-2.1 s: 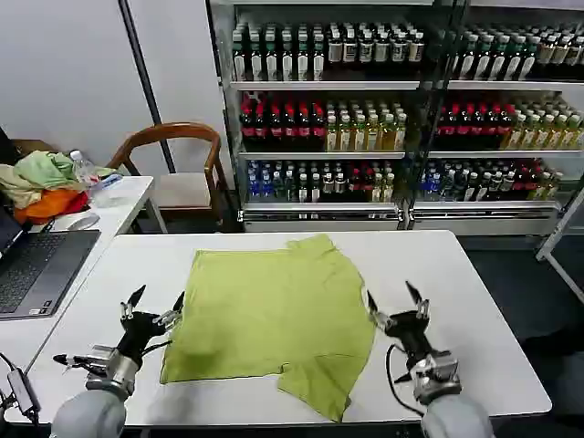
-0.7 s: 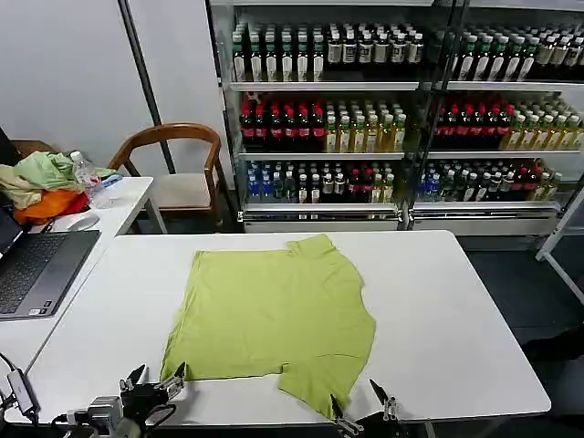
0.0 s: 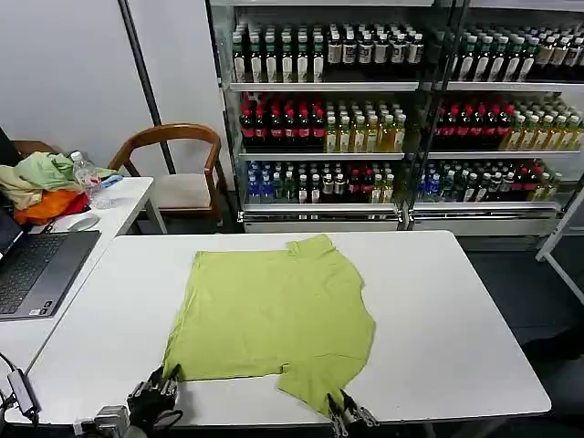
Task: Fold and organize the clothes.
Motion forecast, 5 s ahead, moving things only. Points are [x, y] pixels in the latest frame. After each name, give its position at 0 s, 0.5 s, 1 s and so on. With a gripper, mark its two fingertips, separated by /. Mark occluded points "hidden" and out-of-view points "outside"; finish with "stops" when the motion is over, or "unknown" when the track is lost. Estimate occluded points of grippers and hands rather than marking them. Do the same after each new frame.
light green T-shirt: [276, 319] [277, 318] [276, 312] [277, 298] [276, 292] stops
robot's left gripper: [175, 373]/[177, 373] [185, 362]/[186, 362] [185, 331]/[187, 331] [190, 309]/[191, 309] [195, 300]/[196, 300] [194, 296]/[196, 296] [198, 292]/[200, 292] [180, 290]/[206, 290] [172, 293]/[199, 292] [176, 303]/[204, 302] [193, 311]/[194, 310]
robot's right gripper: [331, 396]/[331, 396] [336, 376]/[336, 376] [337, 340]/[337, 340] [338, 312]/[338, 312] [343, 304]/[343, 304] [343, 302]/[343, 302] [341, 300]/[341, 300] [334, 303]/[362, 297] [343, 308]/[372, 301] [341, 321]/[370, 314] [350, 323]/[350, 323]

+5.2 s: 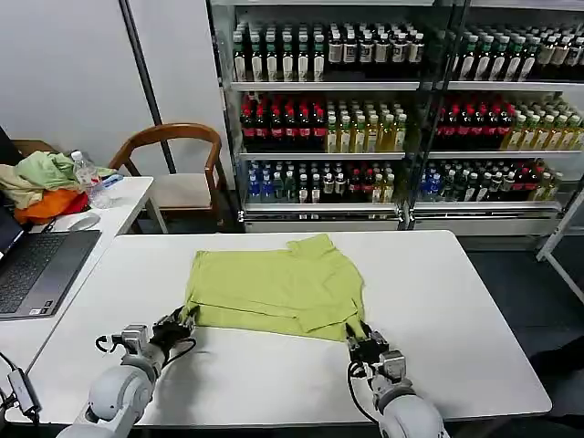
light green T-shirt: [276, 290] [278, 304] [279, 318] [279, 329] [279, 335] stops
robot's left gripper: [193, 313]/[194, 313] [193, 322]/[195, 322] [187, 342]/[188, 342] [184, 359]/[186, 359] [171, 362]/[202, 365] [163, 349]/[196, 352] [157, 326]/[190, 328] [161, 303]/[191, 306] [178, 290]/[205, 293] [179, 285]/[205, 287] [193, 287]/[194, 288]
robot's right gripper: [352, 325]/[352, 325] [358, 330]/[358, 330] [365, 354]/[365, 354] [365, 366]/[365, 366] [354, 377]/[386, 365] [358, 355]/[391, 342] [353, 310]/[386, 300] [342, 271]/[371, 265] [325, 258]/[351, 254] [308, 260]/[333, 255] [321, 263]/[321, 263]

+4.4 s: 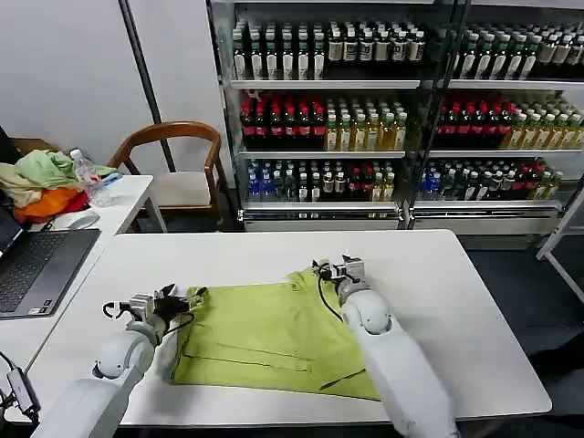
light green T-shirt: [281, 336] [281, 336] [281, 336] [281, 336] [281, 338] [280, 342] [280, 348] [281, 351] stops
robot's left gripper: [179, 285]/[205, 287] [193, 287]/[194, 287] [198, 292]/[199, 292] [201, 294]/[202, 294] [198, 291]/[200, 292] [199, 299]/[200, 299] [197, 315]/[199, 315] [192, 324]/[194, 324] [177, 328]/[206, 332] [175, 327]/[206, 327] [190, 342]/[192, 342]
robot's right gripper: [310, 258]/[335, 254] [321, 263]/[321, 263] [319, 265]/[319, 265] [321, 266]/[321, 266] [330, 262]/[330, 262] [335, 276]/[335, 276] [337, 296]/[337, 296] [343, 308]/[343, 308] [329, 323]/[358, 314] [335, 321]/[366, 310] [336, 327]/[367, 316]

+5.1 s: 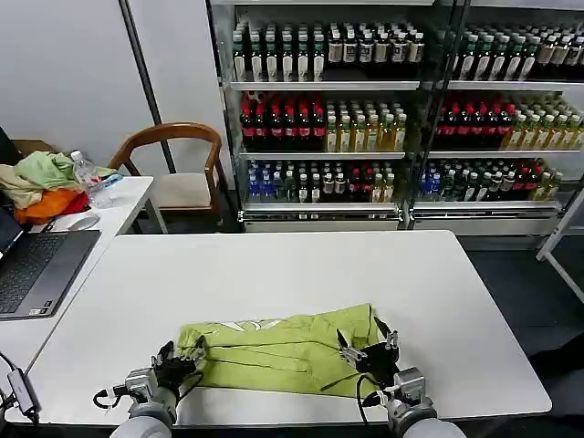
light green T-shirt: [282, 354] [283, 354] [246, 352] [199, 349] [204, 349] [222, 349] [226, 349] stops
robot's left gripper: [189, 342]/[191, 341] [200, 346]/[202, 346] [189, 338]/[190, 338] [106, 318]/[108, 318] [150, 306]/[152, 306] [229, 320]/[230, 320] [240, 315]/[266, 318] [251, 314]/[281, 319] [194, 314]/[226, 315] [167, 337]/[198, 333] [189, 341]/[191, 341]
robot's right gripper: [336, 328]/[367, 317] [337, 329]/[369, 318] [340, 319]/[372, 308] [341, 309]/[373, 298] [362, 305]/[396, 295] [386, 309]/[422, 301] [389, 311]/[425, 303] [386, 306]/[421, 298] [377, 299]/[412, 291] stops

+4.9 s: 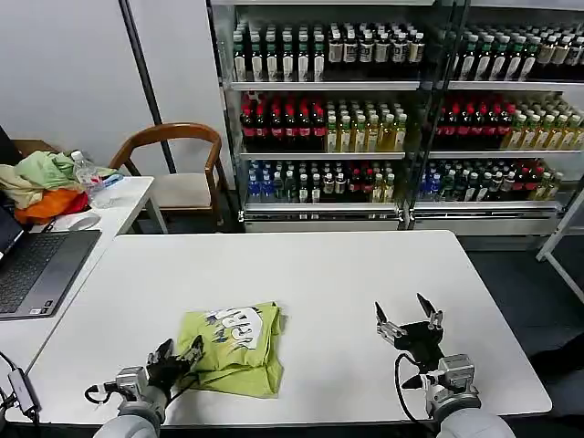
light green T-shirt: [228, 350] [223, 349] [218, 348] [211, 347] [204, 346] [214, 343] [250, 339] [264, 337] stops
robot's left gripper: [188, 341]/[190, 341] [199, 341]/[201, 341] [200, 323]/[202, 323] [86, 301]/[88, 300] [184, 325]/[186, 325] [254, 312]/[256, 312] [273, 297]/[304, 298] [208, 283]/[240, 284] [168, 288]/[202, 289] [164, 297]/[197, 296] [163, 303]/[196, 302]
robot's right gripper: [375, 300]/[410, 292] [373, 299]/[407, 292] [373, 293]/[408, 285] [369, 288]/[403, 280] [375, 293]/[410, 284] [377, 292]/[411, 284] [374, 292]/[408, 284] [335, 305]/[366, 299] [297, 331]/[324, 326] [304, 332]/[304, 332] [299, 327]/[299, 327]

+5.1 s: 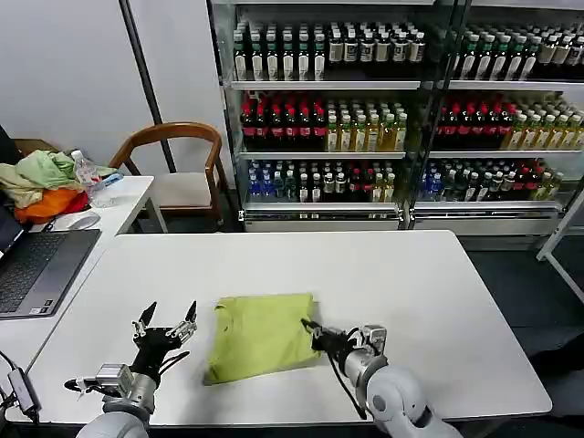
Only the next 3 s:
light green T-shirt: [263, 336] [290, 317] [310, 312] [316, 316] stops
robot's left gripper: [162, 304]/[196, 303] [163, 309]/[197, 308] [161, 312]/[194, 311] [162, 314]/[196, 313] [164, 311]/[198, 311] [167, 292]/[201, 295] [167, 268]/[202, 274]
robot's right gripper: [301, 320]/[301, 320] [325, 289]/[325, 289] [347, 290]/[347, 290] [338, 297]/[366, 298] [354, 287]/[383, 284] [377, 266]/[408, 259] [394, 257]/[425, 248]

